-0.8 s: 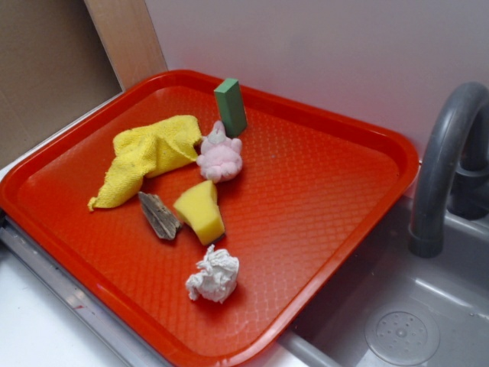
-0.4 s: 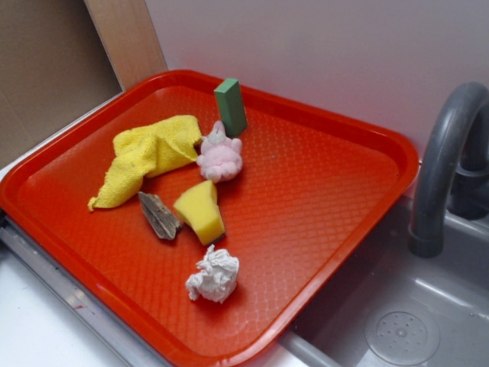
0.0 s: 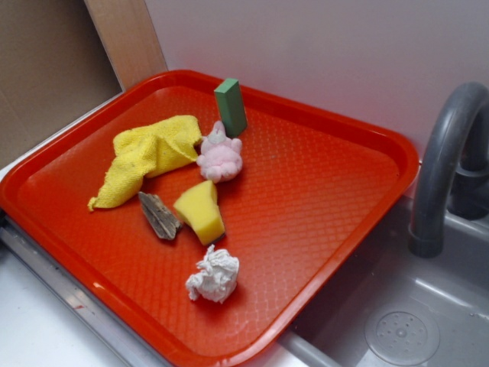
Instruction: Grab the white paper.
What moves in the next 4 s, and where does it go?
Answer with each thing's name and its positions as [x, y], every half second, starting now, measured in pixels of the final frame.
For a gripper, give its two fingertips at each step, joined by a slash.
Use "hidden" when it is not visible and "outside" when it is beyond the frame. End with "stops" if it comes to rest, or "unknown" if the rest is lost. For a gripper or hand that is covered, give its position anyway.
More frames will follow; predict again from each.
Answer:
crumpled white paper: [214, 275] [214, 275] [214, 275] [214, 275] [214, 275] [221, 276] [234, 273] [183, 203] [88, 89]
yellow sponge: [201, 212] [201, 212] [201, 212] [201, 212] [201, 212] hidden hidden hidden [218, 209]
robot's right gripper: outside [27, 34]/[43, 41] [66, 72]/[72, 88] [119, 140]/[117, 169] [162, 225]/[161, 274] [205, 277]/[210, 333] [238, 277]/[248, 327] [205, 259]/[210, 283] [94, 94]/[98, 103]

